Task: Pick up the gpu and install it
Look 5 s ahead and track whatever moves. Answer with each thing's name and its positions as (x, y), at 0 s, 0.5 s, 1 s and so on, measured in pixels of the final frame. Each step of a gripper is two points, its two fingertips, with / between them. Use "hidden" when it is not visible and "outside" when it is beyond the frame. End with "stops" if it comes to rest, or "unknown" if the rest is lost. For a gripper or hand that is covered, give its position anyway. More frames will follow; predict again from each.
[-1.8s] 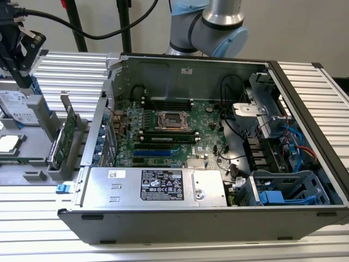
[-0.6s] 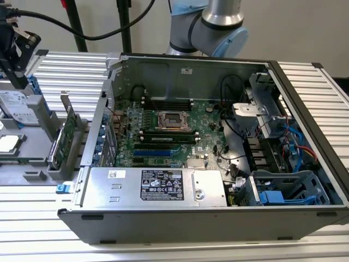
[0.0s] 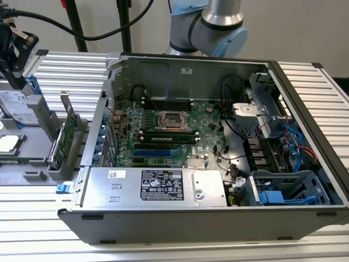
robot gripper: (18, 89)/(22, 88) (16, 90)/(20, 89) (15, 90)/(19, 89) (14, 90)/(18, 90) (18, 92)/(21, 91) (21, 93)/(25, 93) (25, 96)/(29, 95) (26, 96)/(30, 96) (26, 97)/(31, 96) (24, 96)/(33, 96) (22, 96)/(35, 97)

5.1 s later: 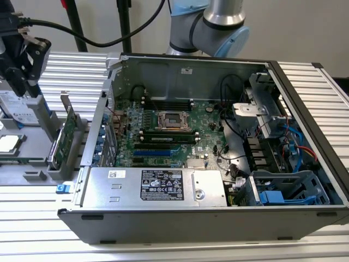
robot gripper: (21, 96)/(35, 97) (17, 96)/(40, 97) (17, 96)/(41, 98) (17, 97)/(41, 99) (18, 98)/(42, 100) (19, 99)/(43, 101) (19, 101)/(43, 102) (20, 102)/(44, 103) stops

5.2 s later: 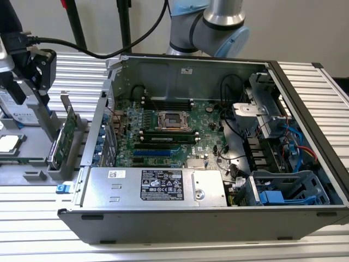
robot gripper: (21, 104)/(45, 105) (22, 105)/(45, 106) (23, 107)/(46, 108) (23, 108)/(47, 109) (24, 109)/(47, 110) (25, 110)/(48, 111) (25, 111)/(49, 112) (26, 112)/(49, 113) (26, 113)/(50, 114) stops

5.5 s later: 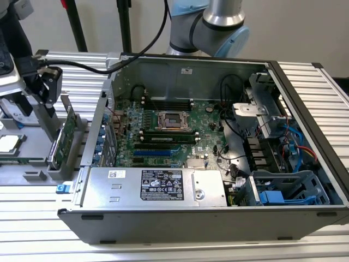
robot gripper: (28, 116)/(51, 117) (29, 116)/(52, 118) (29, 117)/(52, 118) (30, 118)/(52, 119) (30, 118)/(52, 119) (30, 119)/(53, 120) (31, 119)/(53, 121) (31, 120)/(54, 121) stops

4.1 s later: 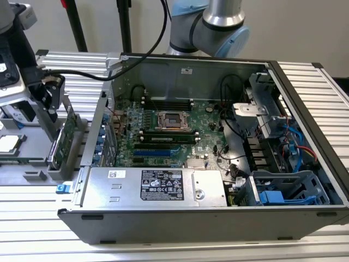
robot gripper: (32, 121)/(54, 122) (32, 122)/(54, 123) (32, 122)/(55, 124) (33, 123)/(55, 124) (33, 124)/(55, 125) (34, 125)/(56, 126) (34, 125)/(56, 126) (34, 125)/(56, 127) stops

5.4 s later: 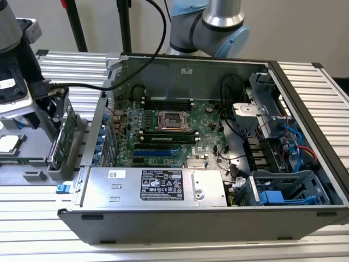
robot gripper: (36, 128)/(58, 129) (36, 129)/(58, 130) (37, 130)/(58, 131) (37, 130)/(59, 131) (37, 131)/(59, 133) (38, 132)/(59, 133) (39, 133)/(60, 134) stops

